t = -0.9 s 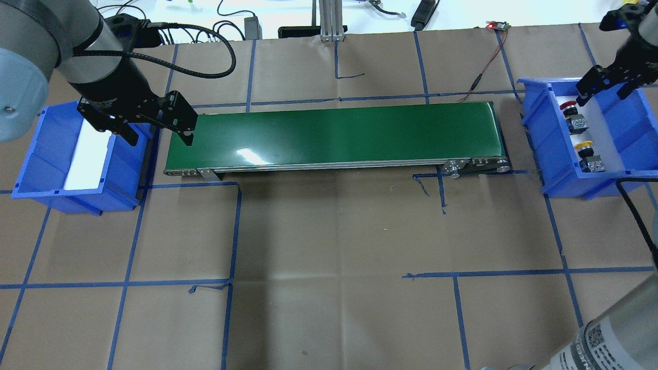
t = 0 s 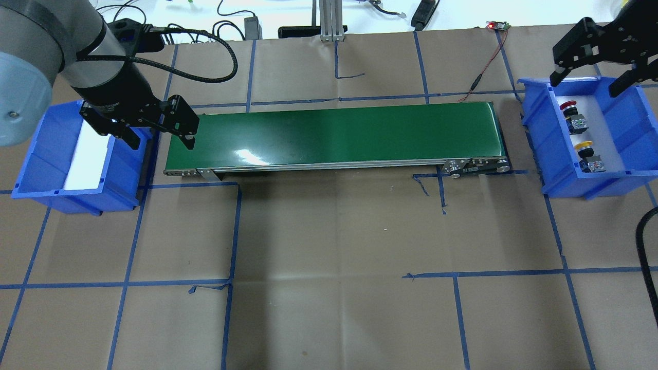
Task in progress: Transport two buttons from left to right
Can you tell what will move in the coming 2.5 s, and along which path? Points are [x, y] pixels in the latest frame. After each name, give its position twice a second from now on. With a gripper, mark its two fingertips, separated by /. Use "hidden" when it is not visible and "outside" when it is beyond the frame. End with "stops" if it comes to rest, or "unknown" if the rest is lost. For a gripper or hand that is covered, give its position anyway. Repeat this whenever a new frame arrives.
robot's left gripper: [141, 145]/[191, 144] [136, 142]/[186, 141] [132, 132]/[183, 132] [137, 132]/[187, 131] stops
robot's right gripper: [554, 82]/[609, 92] [484, 106]/[544, 117] [457, 122]/[516, 130] [453, 113]/[510, 121] stops

